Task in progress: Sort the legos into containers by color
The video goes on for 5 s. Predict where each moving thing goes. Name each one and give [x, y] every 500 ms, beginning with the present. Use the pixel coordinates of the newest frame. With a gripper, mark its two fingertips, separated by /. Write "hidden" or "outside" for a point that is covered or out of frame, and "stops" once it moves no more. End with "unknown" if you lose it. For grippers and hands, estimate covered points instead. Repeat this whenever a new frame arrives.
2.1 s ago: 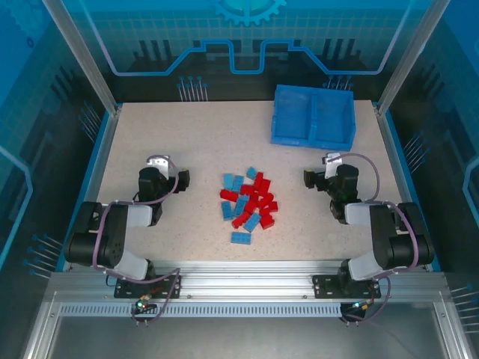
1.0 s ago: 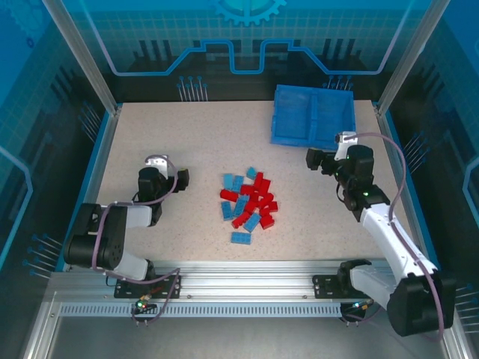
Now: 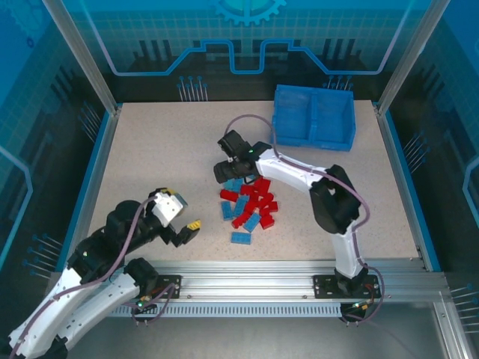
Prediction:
light blue lego brick: [228, 180] [229, 182] [238, 170] [283, 145] [328, 121] [329, 132] hidden [327, 129] stops
robot's left gripper: [178, 195]/[199, 220] [189, 205]/[204, 233] stops
robot's right gripper: [221, 175]/[241, 169] [224, 177]/[233, 174] [236, 160]/[242, 159] [317, 116]/[324, 117] [332, 119]/[340, 121] [328, 116]/[344, 120] [310, 135]/[327, 139] [256, 172]/[270, 169] [254, 178]/[264, 175] [256, 181]/[263, 179] [266, 156]/[272, 155]

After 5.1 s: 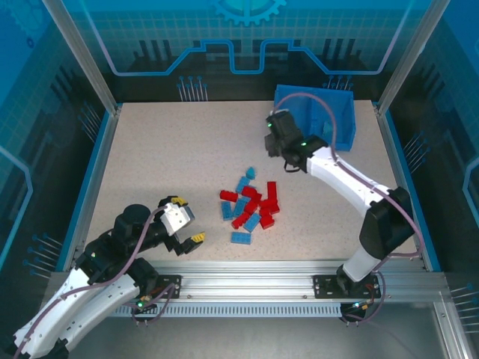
red lego brick: hidden hidden [288, 121] [287, 132] stops
blue lego brick: [227, 210] [227, 210] [227, 210] [227, 210] [227, 210] [227, 210] [227, 210] [226, 211] [224, 212] [214, 211] [208, 211]
robot's left gripper: [188, 205]/[203, 232] [188, 205]/[203, 232] [188, 204]/[204, 232] [187, 201]/[204, 227] [197, 179]/[224, 186] [212, 177]/[238, 177] [209, 200]/[228, 190] [217, 201]/[230, 190] [223, 199]/[228, 194] [233, 159]/[239, 156] [292, 115]/[298, 116]
robot's right gripper: [274, 141]/[280, 140] [291, 102]/[297, 102] [288, 115]/[295, 114] [289, 113]/[299, 113] [291, 167]/[312, 164] [288, 203]/[312, 202] [282, 203]/[306, 202] [284, 201]/[309, 200] [290, 196]/[315, 196] [303, 186]/[331, 189] [310, 183]/[338, 188]

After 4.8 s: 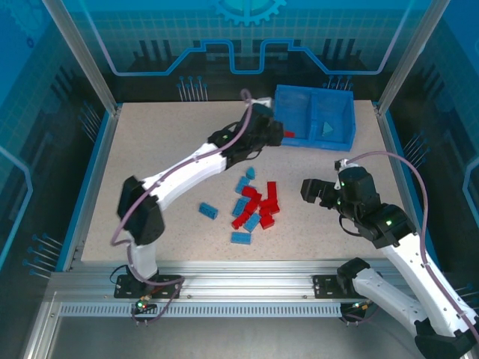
blue lego brick: [208, 211] hidden hidden [208, 211] [208, 211] [208, 211] hidden hidden [246, 153] hidden [335, 135]
robot's left gripper: [272, 129]/[278, 128] [299, 113]/[305, 115] [291, 116]/[301, 120] [283, 117]/[296, 121] [184, 161]/[202, 168] [170, 204]/[191, 227] [183, 210]/[200, 237] [184, 207]/[201, 234] [206, 154]/[227, 180] [213, 156]/[230, 181] [212, 157]/[229, 182]
robot's right gripper: [307, 184]/[335, 188] [311, 185]/[339, 189] [312, 188]/[340, 192] [308, 190]/[335, 193] [236, 210]/[258, 191] [201, 225]/[217, 205] [206, 221]/[213, 212] [213, 207]/[217, 203] [288, 134]/[294, 134] [324, 121]/[330, 123] [323, 121]/[333, 125]

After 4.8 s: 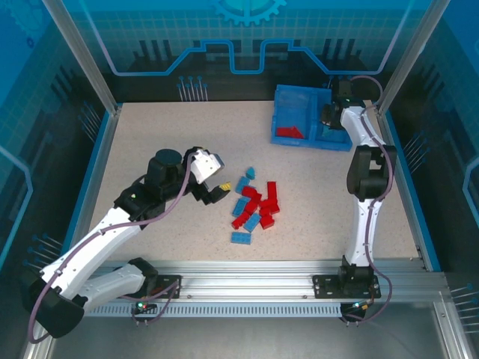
robot's left gripper: [211, 156]/[228, 182] [212, 157]/[229, 182] [212, 158]/[230, 182] [222, 156]/[247, 157] [233, 173]/[252, 167] [232, 191]/[250, 189] [241, 193]/[262, 194] [239, 194]/[263, 193] [248, 200]/[266, 187] [250, 199]/[257, 194] [271, 162]/[279, 161]
robot's right gripper: [326, 120]/[332, 123] [322, 127]/[335, 133] [310, 142]/[331, 149] [277, 193]/[300, 188] [279, 201]/[302, 197] [278, 202]/[302, 197] [278, 201]/[302, 197] [278, 201]/[302, 197] [278, 202]/[303, 198] [281, 203]/[306, 199] [286, 197]/[312, 194]

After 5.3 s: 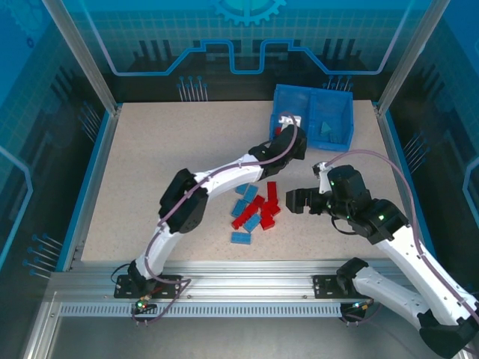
small light blue lego brick: hidden [250, 174] [250, 174] [250, 174] [250, 174] [250, 174] [250, 174] hidden [325, 135] hidden hidden
robot's left gripper: [292, 138]/[300, 139] [289, 119]/[299, 120] [280, 125]/[295, 127] [222, 149]/[242, 158] [203, 200]/[217, 229] [206, 206]/[216, 237] [202, 205]/[213, 236] [201, 203]/[212, 235] [203, 203]/[214, 234] stops
robot's right gripper: [289, 195]/[315, 193] [294, 200]/[320, 197] [292, 200]/[318, 197] [275, 196]/[301, 194] [241, 176]/[265, 172] [244, 175]/[255, 173] [251, 177]/[258, 175] [310, 136]/[318, 138] [327, 121]/[334, 124] [325, 127]/[337, 132] [300, 155]/[316, 158]

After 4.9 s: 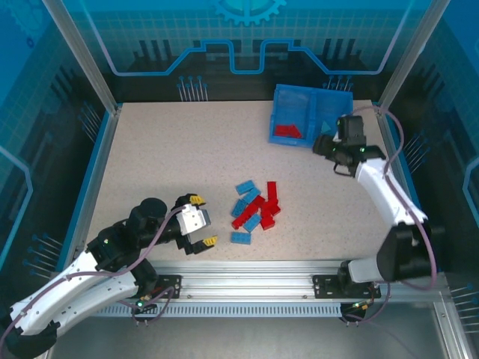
red lego brick: [272, 191] [272, 191] [275, 191] [280, 166] [285, 140] [289, 120] stops
blue lego brick: [245, 187] [245, 187] [245, 187] [245, 187] [245, 187] [245, 187] [245, 187] [245, 187] [245, 187] [242, 187] [235, 188]
robot's left gripper: [205, 204]/[216, 235] [206, 204]/[216, 235] [206, 204]/[216, 235] [206, 204]/[216, 235] [205, 204]/[216, 235] [204, 202]/[215, 232] [202, 200]/[216, 229] [207, 189]/[229, 207] [231, 175]/[253, 184] [236, 179]/[255, 186] [226, 179]/[244, 183]
robot's right gripper: [318, 145]/[333, 150] [268, 184]/[284, 183] [268, 190]/[280, 189] [273, 172]/[281, 171] [292, 106]/[300, 105] [284, 114]/[295, 114] [286, 124]/[299, 124] [263, 194]/[278, 188] [275, 209]/[296, 204] [278, 211]/[302, 206] [278, 210]/[302, 207]

